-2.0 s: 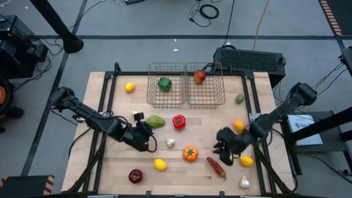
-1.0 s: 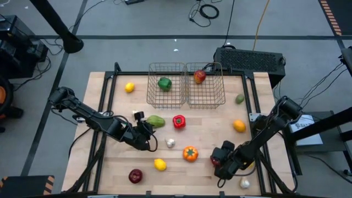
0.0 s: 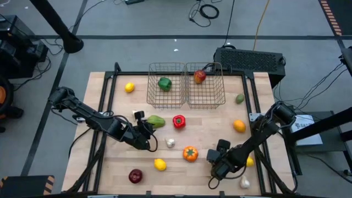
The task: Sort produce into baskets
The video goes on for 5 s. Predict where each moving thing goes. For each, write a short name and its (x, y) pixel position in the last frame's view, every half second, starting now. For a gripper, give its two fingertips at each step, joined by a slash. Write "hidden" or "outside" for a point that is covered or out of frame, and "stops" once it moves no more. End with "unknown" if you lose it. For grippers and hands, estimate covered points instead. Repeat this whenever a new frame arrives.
long red chili pepper: hidden (222, 164) (222, 164) (222, 164) (217, 162) (201, 151) (185, 132) (179, 114) (177, 116) stops
robot's left gripper: (155, 125)/(156, 130) (155, 125)/(156, 130) (156, 125)/(157, 130) (156, 125)/(157, 130) (158, 126)/(159, 131) (163, 123)/(164, 128) (164, 117)/(166, 126) (166, 107)/(168, 120) (169, 111)/(170, 123) (170, 110)/(171, 119) (171, 115)/(171, 122)
robot's right gripper: (213, 165)/(216, 153) (232, 171)/(235, 159) (232, 174)/(235, 162) (234, 170)/(234, 167) (232, 171)/(232, 170) (215, 153)/(215, 152) (196, 125)/(196, 125) (193, 113)/(193, 112) (190, 113)/(190, 113) stops

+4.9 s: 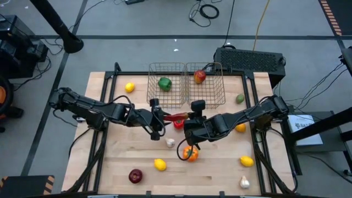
long red chili pepper: (176, 117) (176, 117) (176, 116) (176, 115) (173, 105) (169, 79) (172, 70) (173, 71) (172, 77) (171, 85) (170, 92)
robot's left gripper: (171, 115)/(171, 122) (171, 115)/(171, 121) (171, 115)/(171, 121) (170, 113)/(170, 118) (167, 106)/(168, 112) (163, 76)/(166, 81) (170, 73)/(174, 75) (170, 76)/(174, 77) (169, 75)/(175, 77) (166, 72)/(172, 77) (163, 74)/(167, 79)
robot's right gripper: (189, 113)/(189, 113) (189, 113)/(189, 113) (189, 114)/(189, 112) (190, 115)/(190, 111) (202, 108)/(206, 98) (211, 105)/(218, 96) (211, 106)/(217, 97) (211, 107)/(217, 97) (211, 107)/(217, 97) (211, 109)/(217, 99) (207, 111)/(212, 101)

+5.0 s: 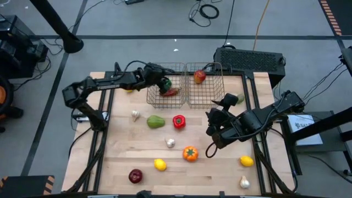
robot's left gripper: (163, 74)/(167, 79) (163, 79)/(166, 83) (164, 86)/(166, 90) (168, 84)/(170, 88) (156, 90)/(159, 94) (140, 109)/(143, 113) (138, 115)/(142, 119) (134, 118)/(137, 121) stops
robot's right gripper: (207, 111)/(212, 101) (207, 111)/(211, 100) (203, 112)/(208, 101) (203, 112)/(208, 101) (203, 112)/(209, 102) (184, 137)/(186, 126) (180, 143)/(182, 132) (172, 150)/(173, 140) (168, 147)/(170, 135) stops

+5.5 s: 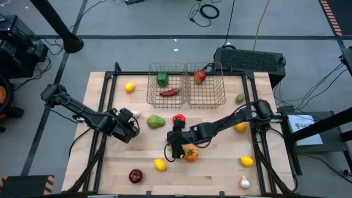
white garlic bulb: (170, 142) (170, 98) (172, 81) (173, 79) stops
robot's right gripper: (168, 143)/(168, 135) (169, 99)/(172, 91) (169, 83)/(173, 77) (170, 82)/(174, 76) (170, 82)/(175, 74) (190, 105)/(193, 96) (195, 130)/(197, 120) (192, 130)/(196, 120) stops

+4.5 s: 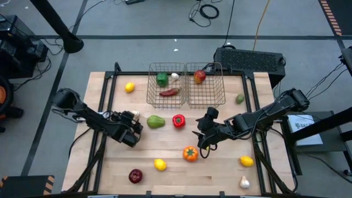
white garlic bulb: (135, 115) (135, 115) (135, 115) (135, 114) (135, 114) (135, 113) (135, 110) (141, 95) (152, 78) (159, 84) (160, 87)
robot's left gripper: (129, 113)/(139, 119) (128, 113)/(138, 118) (129, 113)/(139, 118) (129, 113)/(139, 118) (130, 112)/(138, 116) (131, 112)/(137, 115) (131, 108)/(137, 112) (139, 92)/(145, 97) (149, 71)/(155, 76) (157, 80)/(161, 85) (157, 82)/(163, 88)
robot's right gripper: (193, 131)/(196, 121) (192, 131)/(195, 121) (191, 131)/(195, 121) (177, 111)/(183, 100) (177, 113)/(182, 102) (177, 113)/(182, 102) (177, 113)/(182, 102) (178, 112)/(183, 101) (188, 111)/(193, 100) (194, 113)/(198, 103) (198, 114)/(202, 104)

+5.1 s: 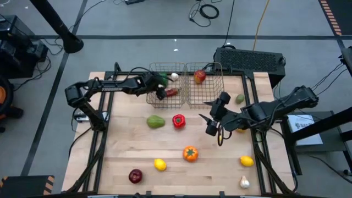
red bell pepper: (179, 122) (179, 122) (179, 122) (179, 122) (179, 122) (179, 122) (179, 122) (178, 122) (176, 122) (175, 107) (175, 87)
robot's left gripper: (157, 81)/(163, 88) (153, 79)/(160, 86) (135, 85)/(143, 92) (135, 87)/(142, 95) (132, 85)/(140, 93) (133, 86)/(140, 94) stops
robot's right gripper: (199, 114)/(204, 103) (203, 110)/(208, 100) (201, 109)/(205, 98) (190, 132)/(194, 122) (178, 129)/(182, 122) (177, 123)/(179, 118) (176, 122)/(178, 117) (177, 120)/(178, 117) (177, 120)/(177, 119) (174, 114)/(174, 113) (178, 75)/(179, 74)

